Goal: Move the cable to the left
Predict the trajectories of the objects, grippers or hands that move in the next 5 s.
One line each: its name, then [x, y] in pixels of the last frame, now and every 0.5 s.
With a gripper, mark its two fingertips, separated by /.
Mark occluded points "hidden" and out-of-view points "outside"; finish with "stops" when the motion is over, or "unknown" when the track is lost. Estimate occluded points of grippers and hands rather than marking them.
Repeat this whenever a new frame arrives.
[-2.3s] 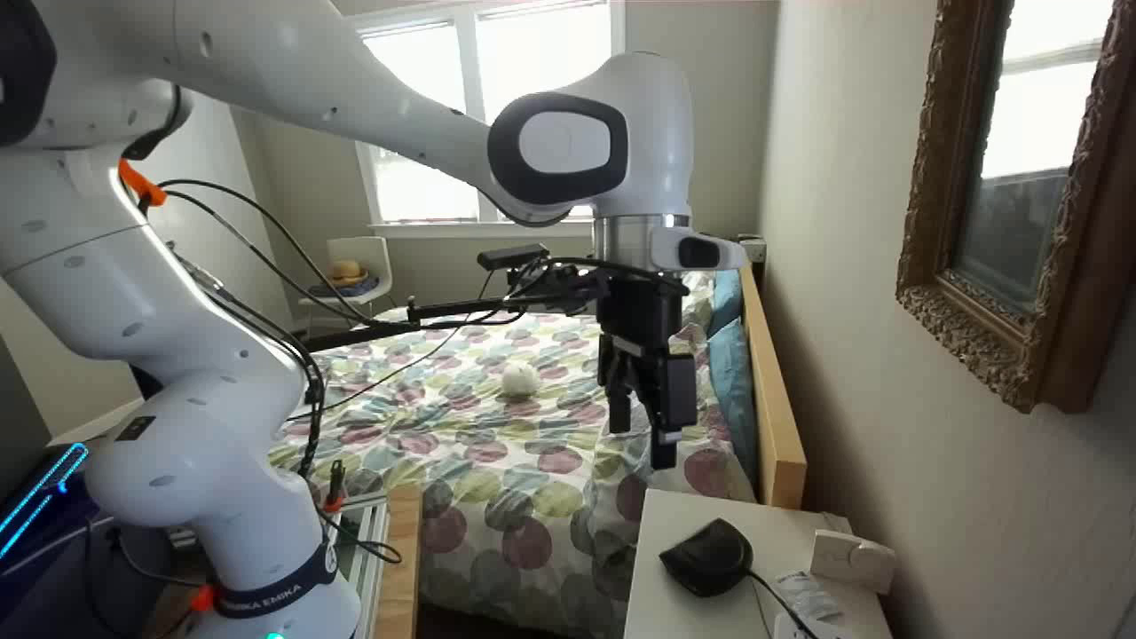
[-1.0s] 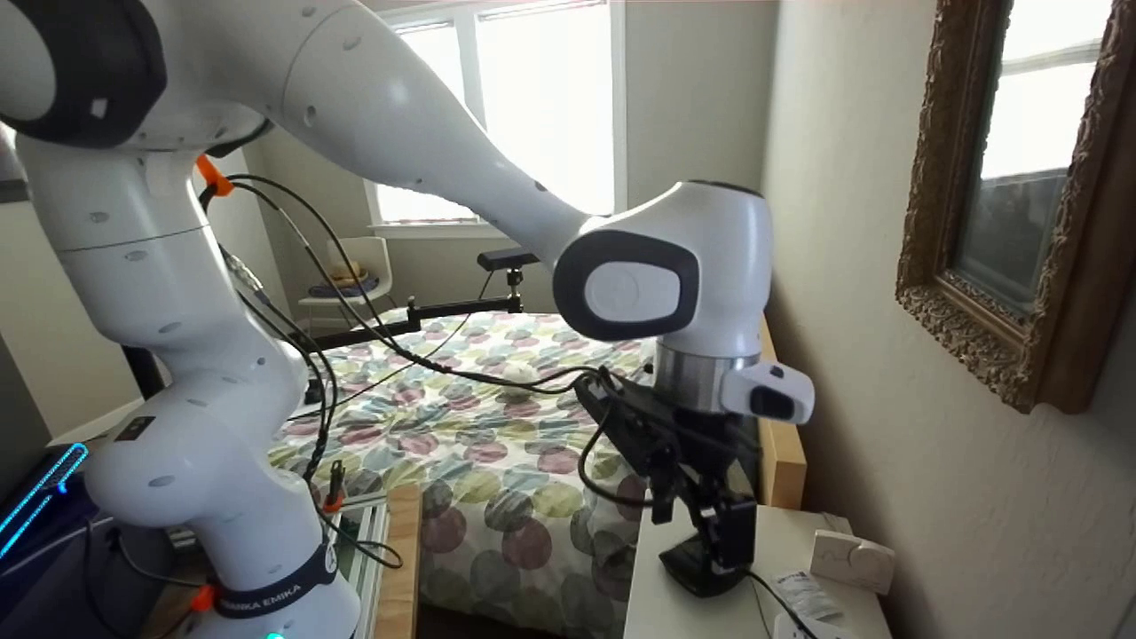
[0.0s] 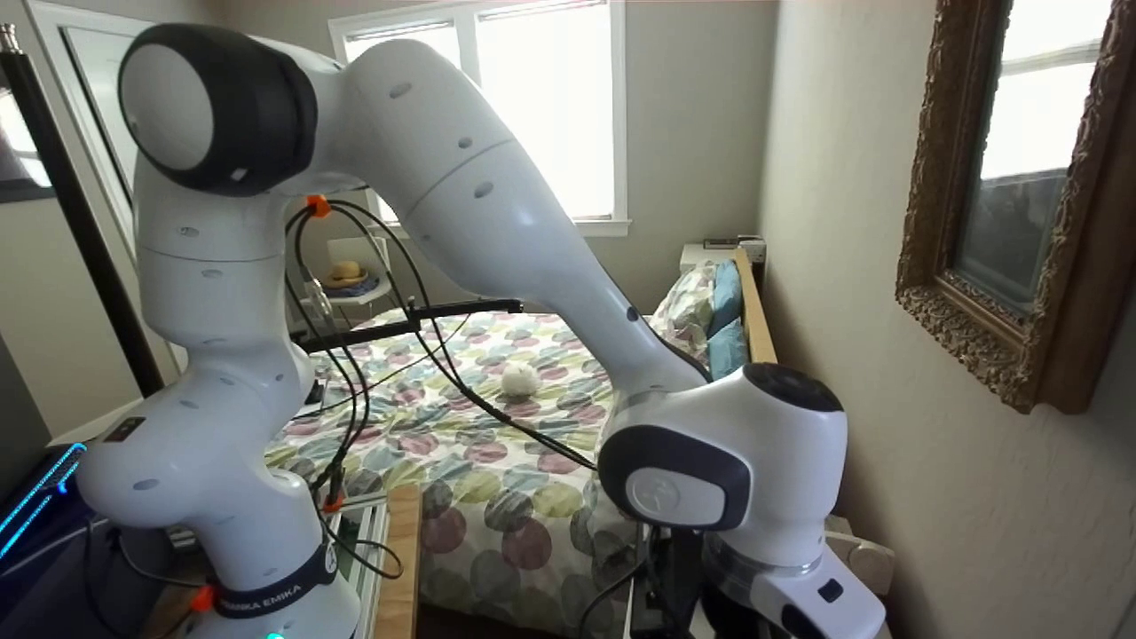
thin black cable: hidden hidden hidden hidden hidden hidden hidden [660, 607] [665, 591] [671, 570] [677, 549]
gripper: outside outside outside outside outside outside outside outside [703, 536]/[702, 535] [700, 463]/[699, 462] [718, 436]/[718, 436]

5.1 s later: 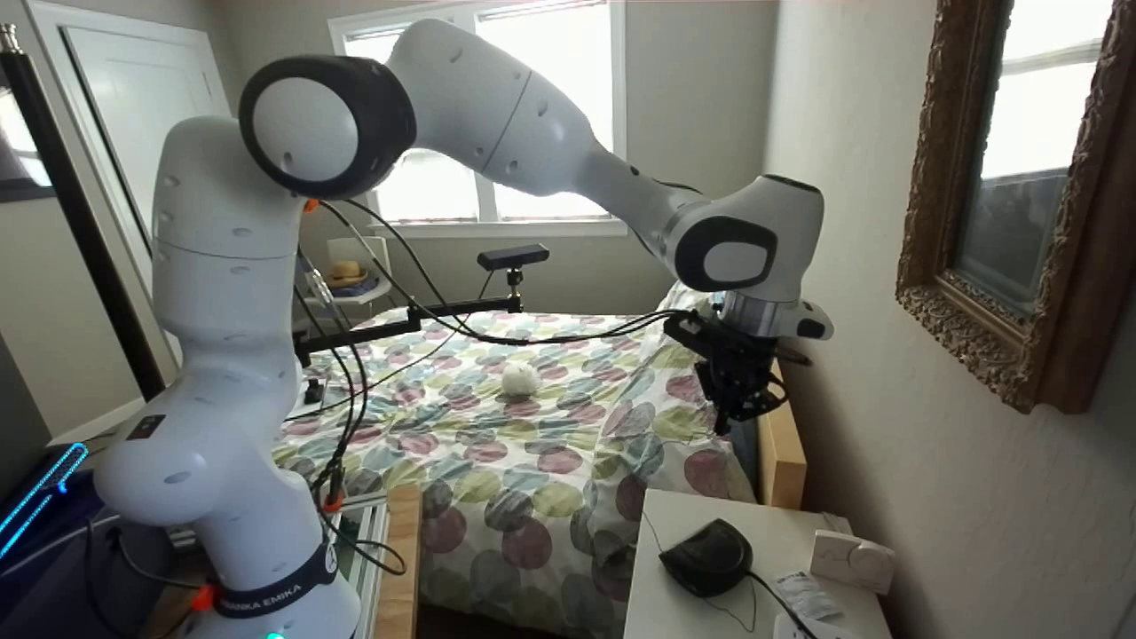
thin black cable: [678, 547] [708, 529] [709, 526] [714, 521] [714, 528] [714, 534] [727, 552] [732, 561] stops
gripper: [724, 434]/[723, 434] [761, 417]/[760, 416] [762, 416]/[761, 415] [759, 401]/[758, 401] [755, 413]/[754, 413] [755, 425]/[754, 424] [781, 402]/[760, 394] [786, 355]/[744, 338] [752, 306]/[715, 289] [745, 266]/[707, 252] [726, 245]/[685, 235]

